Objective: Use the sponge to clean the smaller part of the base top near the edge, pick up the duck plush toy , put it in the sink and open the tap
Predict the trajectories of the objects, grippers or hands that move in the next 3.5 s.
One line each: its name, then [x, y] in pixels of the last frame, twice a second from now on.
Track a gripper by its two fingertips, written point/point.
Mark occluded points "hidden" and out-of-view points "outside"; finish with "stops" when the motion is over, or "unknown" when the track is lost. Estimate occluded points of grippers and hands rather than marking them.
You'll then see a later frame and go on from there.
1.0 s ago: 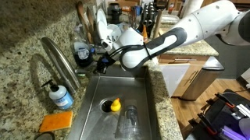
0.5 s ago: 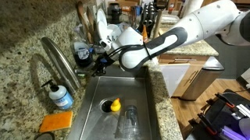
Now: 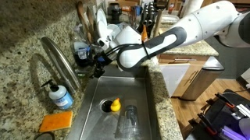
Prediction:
gripper: [90, 66]/[91, 77] [90, 68]/[90, 79] [86, 70]/[87, 81] [85, 72]/[85, 78] [85, 72]/[85, 73] [85, 71]/[85, 72] [85, 71]/[85, 72] [88, 68]/[88, 73]

